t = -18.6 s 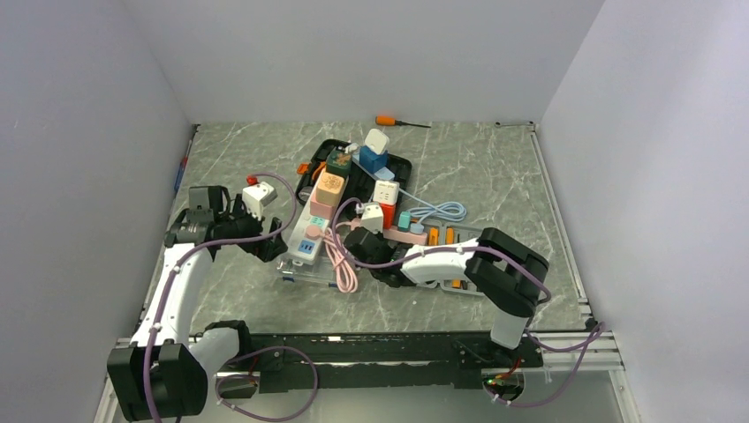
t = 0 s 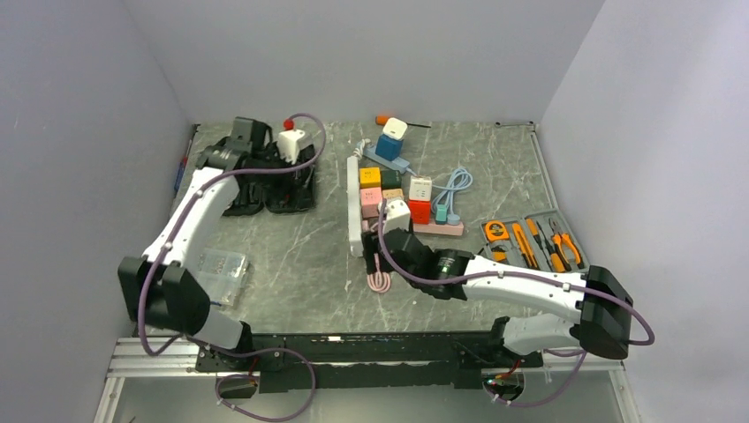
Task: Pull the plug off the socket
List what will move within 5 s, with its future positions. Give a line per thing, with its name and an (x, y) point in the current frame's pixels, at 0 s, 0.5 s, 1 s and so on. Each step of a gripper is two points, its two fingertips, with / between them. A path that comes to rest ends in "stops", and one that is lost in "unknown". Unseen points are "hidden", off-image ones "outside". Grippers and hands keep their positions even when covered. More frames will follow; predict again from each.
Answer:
white power strip: (353, 206) (355, 206) (356, 206) (350, 211) (345, 213) (341, 213) (339, 212) stops
round pink plug: (365, 226) (367, 226) (369, 227) (357, 233) (350, 237) (344, 236) (339, 235) stops
coiled pink cable: (377, 262) (377, 262) (377, 262) (372, 266) (363, 273) (353, 277) (350, 275) (351, 273) (353, 273) (346, 271) (347, 270)
pink cube adapter: (371, 202) (371, 202) (372, 202) (368, 207) (361, 209) (355, 209) (354, 208) stops
tan cube adapter: (393, 201) (393, 201) (394, 201) (389, 207) (383, 209) (380, 209) (379, 207) stops
robot's left gripper: (290, 192)/(315, 205) (346, 221)/(369, 229) (351, 227)/(373, 234) (344, 239)/(352, 239) (337, 244)/(344, 242) (330, 240)/(336, 238) (328, 238)/(335, 235) (329, 235)/(335, 232) stops
robot's right gripper: (364, 251)/(389, 242) (395, 246)/(419, 242) (403, 243)/(426, 240) (392, 247)/(420, 242) (356, 241)/(382, 231) (344, 250)/(369, 234) (347, 247)/(367, 232) (349, 243)/(363, 233) (348, 242)/(368, 230) (343, 239)/(360, 228) (344, 235)/(351, 229)

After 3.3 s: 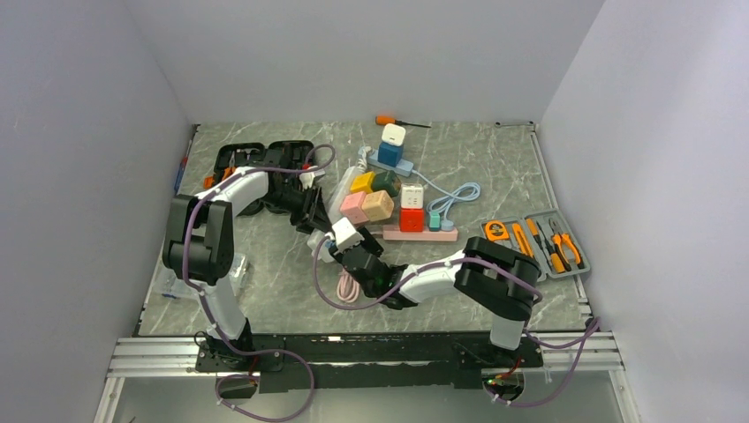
round pink plug: (337, 235) (338, 234) (336, 233) (335, 232) (337, 230) (349, 229) (357, 239) (357, 251) (357, 261) stops
coiled pink cable: (349, 273) (356, 273) (347, 271) (346, 270) (352, 268) (359, 264) (363, 273) (367, 287) (370, 298) stops
dark green cube adapter: (386, 183) (386, 182) (385, 181) (384, 179) (385, 180) (383, 186) (382, 193) (382, 198) (383, 202) (383, 202) hidden
tan cube adapter: (378, 206) (379, 203) (377, 203) (377, 202) (377, 203) (374, 207) (372, 214) (373, 221) stops
robot's left gripper: (329, 236)/(335, 233) (330, 235)/(336, 232) (327, 233)/(334, 230) (327, 233)/(333, 230) (326, 228)/(333, 226) (317, 230)/(325, 229) (314, 232)/(322, 231) (308, 234)/(328, 232) (302, 211)/(321, 217) (325, 204)/(341, 229) (361, 193)/(366, 229)
robot's right gripper: (347, 243)/(362, 233) (351, 243)/(369, 232) (344, 239)/(362, 227) (343, 238)/(356, 229) (346, 230)/(352, 227) (367, 219)/(373, 217) (368, 255)/(373, 251) (355, 282)/(380, 267) (403, 227)/(429, 232) (434, 237)/(454, 251) (443, 229)/(459, 246)

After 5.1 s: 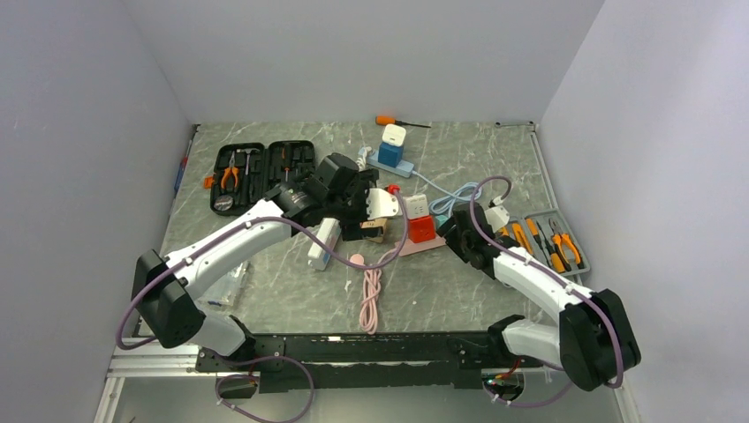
round pink plug: (357, 261) (355, 259) (355, 259) (362, 268) (366, 275) (366, 276) (366, 276) (373, 277) (392, 283) (400, 288) (415, 296)
coiled pink cable: (370, 298) (371, 296) (372, 297) (373, 308) (376, 316) (376, 317) (376, 317) (378, 319) (393, 326) (398, 329) (406, 337)
pink power strip: (431, 241) (428, 238) (429, 236) (436, 238) (432, 239) (431, 237) (433, 234) (440, 237) (447, 236) stops
red cube adapter: (421, 228) (419, 226) (416, 223) (421, 227) hidden hidden (411, 227) (415, 231) (424, 236) (425, 239) (428, 245)
white cube adapter: (417, 207) (415, 203) (410, 202) (411, 207) hidden hidden (398, 215) (402, 219) (408, 226) (407, 232) (406, 242)
robot's left gripper: (367, 192)/(370, 229) (370, 191)/(371, 229) (372, 189)/(374, 226) (378, 207)/(364, 241) (417, 224)/(396, 251) (394, 191)/(382, 224) (350, 183)/(346, 222) (340, 191)/(336, 230) (341, 194)/(336, 233) (344, 196)/(339, 235) (391, 223)/(380, 259)
robot's right gripper: (442, 228)/(457, 244) (435, 230)/(448, 242) (433, 227)/(443, 237) (442, 234)/(452, 241) (441, 236)/(442, 236) (410, 250)/(436, 258) (388, 248)/(415, 256) (407, 256)/(425, 263) (420, 259)/(442, 268) (430, 262)/(439, 266) (435, 269)/(444, 271)

